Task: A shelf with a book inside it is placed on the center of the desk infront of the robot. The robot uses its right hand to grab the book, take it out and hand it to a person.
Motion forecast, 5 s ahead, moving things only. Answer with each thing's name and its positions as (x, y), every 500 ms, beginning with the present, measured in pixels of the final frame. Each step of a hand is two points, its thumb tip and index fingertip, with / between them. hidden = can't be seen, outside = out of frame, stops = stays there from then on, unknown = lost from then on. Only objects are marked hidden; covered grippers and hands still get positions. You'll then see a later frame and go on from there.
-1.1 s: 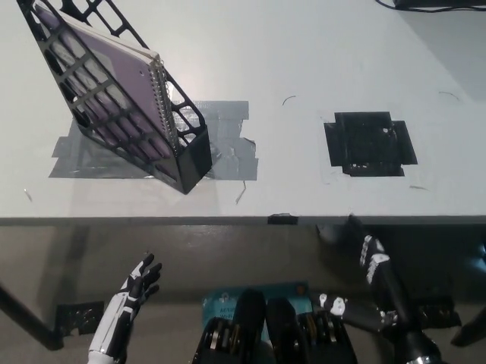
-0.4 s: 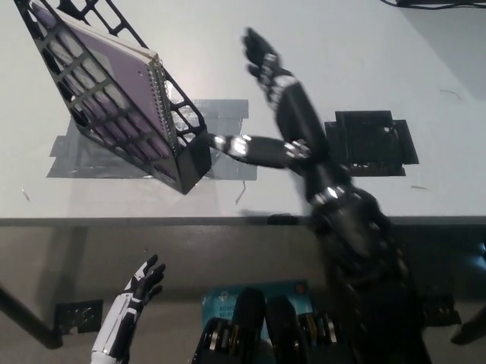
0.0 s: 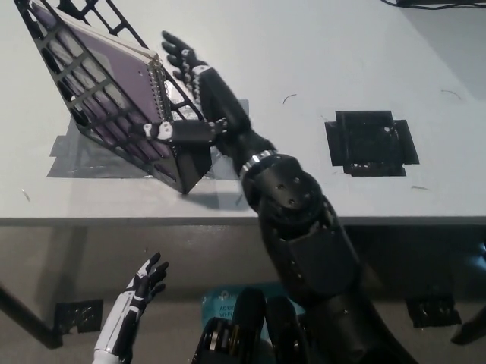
purple spiral notebook: (116, 89) (116, 89) (116, 89) (116, 88) (114, 90) (118, 88) (128, 70) (148, 37) (222, 9) (295, 33) (334, 79)
left robot hand: (146, 278)/(159, 253) (147, 275)/(159, 251) (150, 268)/(163, 244) (154, 262)/(166, 238) (155, 259)/(168, 235) stops
right robot hand: (131, 130)/(163, 33) (106, 129)/(137, 35) (104, 124)/(128, 47) (105, 124)/(124, 58) (102, 124)/(120, 73) (104, 121)/(124, 75) (120, 88)/(148, 49) (157, 28)/(196, 11) (261, 0)/(291, 0) (333, 29)/(349, 23) (355, 73)/(362, 58)

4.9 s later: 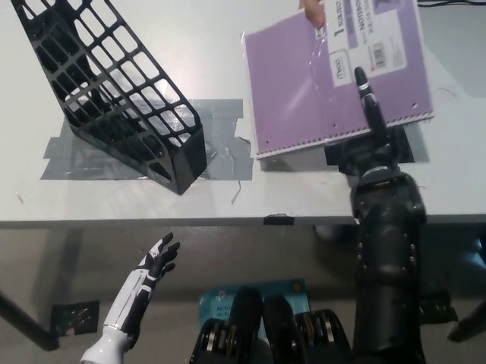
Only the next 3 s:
purple spiral notebook: (336, 75) (326, 93) (325, 2) hidden hidden hidden hidden
left robot hand: (159, 257)/(172, 234) (158, 257)/(171, 233) (159, 254)/(172, 230) (159, 253)/(172, 229) (156, 263)/(169, 239) (149, 279)/(162, 255) (146, 279)/(159, 255)
right robot hand: (358, 68)/(363, 53) (346, 91)/(357, 76) (357, 78)/(383, 68) (382, 108)/(433, 42) (342, 239)/(390, 155) (327, 294)/(365, 221) (320, 295)/(359, 221)
human hand: (319, 26)/(331, 17) (312, 49)/(327, 38) outside outside outside outside outside

